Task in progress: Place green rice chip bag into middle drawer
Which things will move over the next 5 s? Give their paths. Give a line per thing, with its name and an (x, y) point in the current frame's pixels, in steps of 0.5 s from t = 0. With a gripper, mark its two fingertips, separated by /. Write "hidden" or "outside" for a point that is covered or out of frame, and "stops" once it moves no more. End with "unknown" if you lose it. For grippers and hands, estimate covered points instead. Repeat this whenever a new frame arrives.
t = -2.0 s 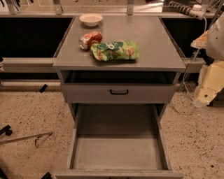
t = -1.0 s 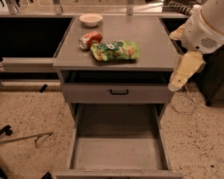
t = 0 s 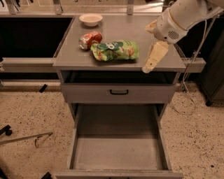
green rice chip bag: (115, 51) (115, 51) (115, 51) (115, 51) (115, 51) (115, 51) (118, 50) (121, 57) (120, 62) (118, 66) (114, 74)
robot gripper: (145, 71)/(146, 28) (141, 71)/(140, 30) (132, 69)/(131, 32) (125, 66)/(124, 34) (121, 63)/(120, 35) (120, 59)/(118, 40) (123, 55)/(121, 41) (128, 61)/(124, 46) (127, 66)/(124, 51) (126, 70)/(123, 54) (123, 79)/(122, 60)

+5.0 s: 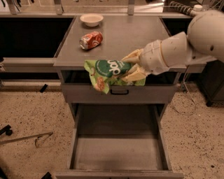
green rice chip bag: (114, 74) (121, 103) (120, 123) (120, 126) (118, 132) (115, 141) (111, 146) (112, 144) stops
robot gripper: (123, 79)/(122, 60) (128, 110)/(128, 92) (126, 129)/(127, 112) (126, 132)/(127, 115) (123, 138)/(124, 123) (120, 147)/(121, 133) (114, 151)/(117, 138) (115, 148)/(118, 137) stops

